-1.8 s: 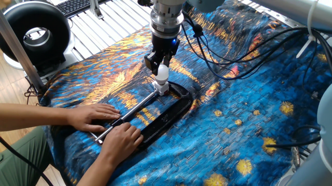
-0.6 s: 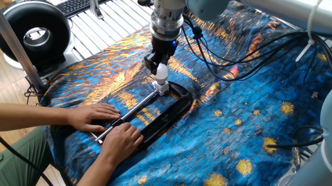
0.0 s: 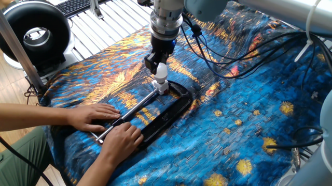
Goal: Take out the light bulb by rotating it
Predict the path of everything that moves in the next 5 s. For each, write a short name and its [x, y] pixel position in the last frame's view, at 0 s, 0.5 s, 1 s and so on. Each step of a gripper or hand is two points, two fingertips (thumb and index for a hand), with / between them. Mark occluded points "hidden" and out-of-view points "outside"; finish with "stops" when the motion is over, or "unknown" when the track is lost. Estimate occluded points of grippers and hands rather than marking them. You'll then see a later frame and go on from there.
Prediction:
gripper: [158, 71]/[162, 67] [157, 66]/[160, 63] [156, 65]/[157, 61] [155, 65]/[156, 62] [155, 64]/[155, 62] [154, 68]/[151, 55] [155, 74]/[151, 57] [155, 75]/[158, 60] [154, 72]/[161, 60] stops

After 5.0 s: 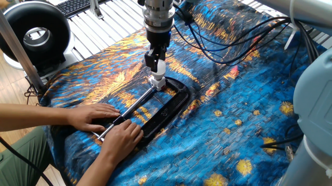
gripper: [154, 72]/[162, 61] [156, 72]/[163, 62] [156, 74]/[162, 65] [156, 74]/[162, 67] [159, 72]/[162, 67] [159, 69]/[160, 67] [159, 66]/[159, 65] [161, 64]/[161, 63] [158, 63]/[158, 63] [156, 63]/[156, 63] [154, 62]/[153, 62]

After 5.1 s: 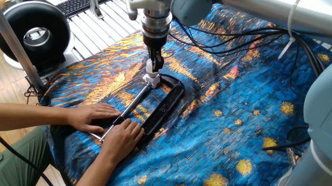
white light bulb: [153, 68] [150, 67] [146, 65] [145, 64] [144, 64] [148, 67] [151, 68] [154, 70] [155, 70] stops
white cube bulb socket: [152, 80] [149, 79] [145, 76] [145, 77] [146, 79] [149, 81] [152, 82] [155, 84] stops
gripper: [152, 62]/[152, 62] [150, 60]/[150, 60] [146, 59]/[146, 57] [148, 64]/[140, 50] [153, 65]/[145, 51] [157, 69]/[158, 56] [151, 71]/[159, 62] [150, 70]/[159, 62] [150, 69]/[159, 61] [150, 69]/[158, 62] [151, 70]/[159, 64]

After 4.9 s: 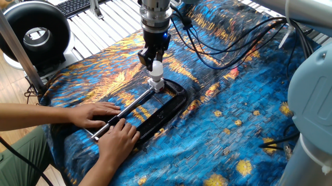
gripper: [150, 70]/[159, 63] [152, 71]/[160, 64] [151, 71]/[161, 63] [150, 72]/[159, 64] [150, 73]/[159, 66] [153, 71]/[158, 67] [153, 70]/[157, 66] [154, 69]/[156, 66] [157, 69]/[158, 66] [156, 68]/[156, 65] [157, 66]/[157, 64]

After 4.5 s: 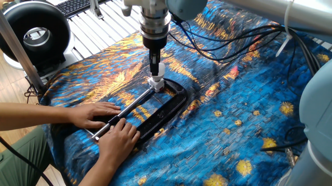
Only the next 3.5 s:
white light bulb: [158, 72] [160, 68] [163, 65] [165, 61] [175, 64] [177, 64] [165, 61] [162, 61]
hand on the left: [105, 125]/[120, 112] [105, 125]/[121, 112] [105, 125]/[121, 112] [105, 125]/[121, 112] [104, 125]/[119, 114] [104, 125]/[118, 115] [103, 122]/[115, 117] [102, 121]/[114, 118]
gripper: [156, 68]/[156, 65] [157, 66]/[157, 64] [160, 64]/[160, 62] [164, 62]/[164, 58] [165, 67]/[165, 53] [166, 64]/[168, 53] [166, 58]/[170, 52] [167, 58]/[170, 56]

